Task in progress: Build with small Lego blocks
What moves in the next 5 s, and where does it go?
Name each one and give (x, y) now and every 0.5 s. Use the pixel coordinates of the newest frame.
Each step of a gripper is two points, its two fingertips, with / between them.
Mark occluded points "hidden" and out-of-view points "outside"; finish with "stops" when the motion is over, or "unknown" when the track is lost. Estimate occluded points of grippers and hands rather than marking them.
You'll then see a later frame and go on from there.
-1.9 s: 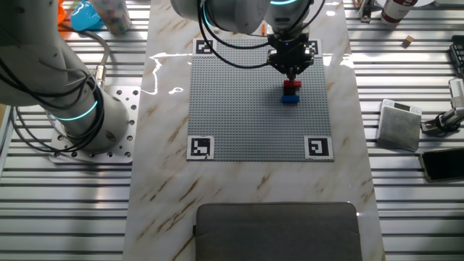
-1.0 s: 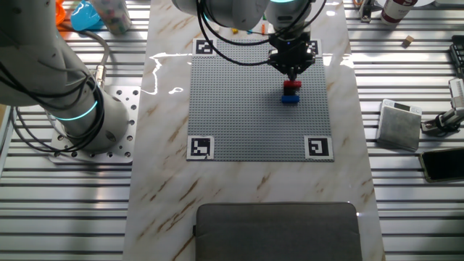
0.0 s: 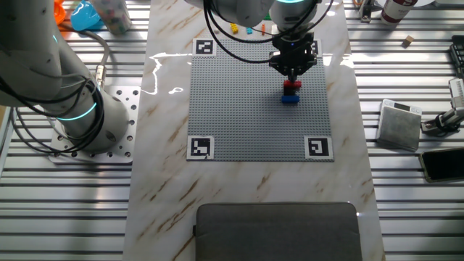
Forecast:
gripper: (293, 79)/(293, 79) (293, 81)/(293, 81) (292, 81)/(292, 81) (292, 81)/(292, 81) (292, 81)/(292, 81) (292, 74)/(292, 74) (298, 70)/(298, 70) (298, 67)/(298, 67) (294, 61)/(295, 62) (288, 54)/(297, 62) (288, 53)/(297, 63)

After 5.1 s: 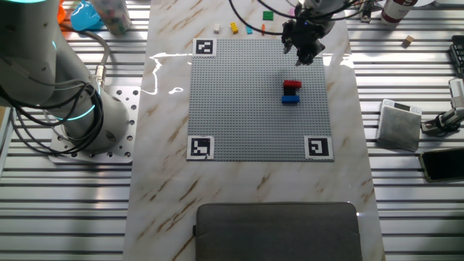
gripper: (287, 53)/(297, 63) (287, 53)/(297, 62) (276, 33)/(285, 43) (262, 13)/(269, 23) (262, 15)/(271, 24) (263, 18)/(274, 25) (263, 19)/(274, 25) (255, 14)/(267, 20) (253, 15)/(265, 19) (254, 18)/(266, 20) (255, 23)/(267, 24)

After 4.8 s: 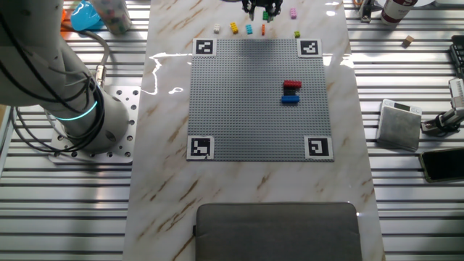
orange Lego brick: (263, 30) (263, 30) (263, 30) (263, 30) (265, 28) (269, 26) (273, 23) (273, 30) stops
gripper: (254, 20)/(267, 22) (255, 23)/(267, 24) (257, 25)/(265, 26) (259, 26)/(265, 26) (261, 27)/(263, 27) (264, 23)/(266, 23) (272, 21)/(274, 21) (272, 27)/(274, 27) stops

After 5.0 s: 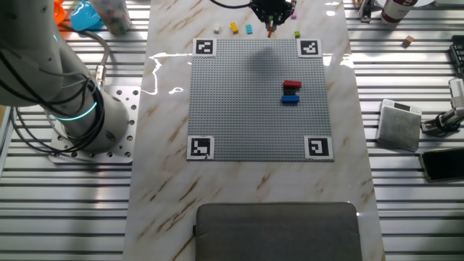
orange Lego brick: (270, 32) (277, 46) (284, 61) (286, 65) (286, 66) (289, 76) (294, 84) (298, 88) stops
gripper: (270, 29)/(272, 29) (279, 44)/(281, 44) (285, 60)/(287, 60) (285, 60)/(287, 60) (286, 63)/(289, 64) (291, 74)/(293, 74) (296, 80)/(298, 81) (300, 84)/(301, 85) stops

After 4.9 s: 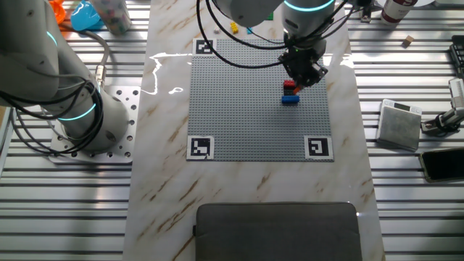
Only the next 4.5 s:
orange Lego brick: (299, 88) (298, 89) (300, 90) (301, 92) (302, 95) (303, 97) (303, 95) (302, 95) (299, 95) (297, 96)
gripper: (300, 85)/(301, 86) (300, 85)/(301, 87) (303, 87)/(304, 89) (307, 93)/(308, 94) (308, 96)/(309, 98) (306, 95)/(307, 97) (305, 91)/(306, 93) (304, 92)/(306, 93) (301, 94)/(303, 94) (294, 94)/(297, 94)

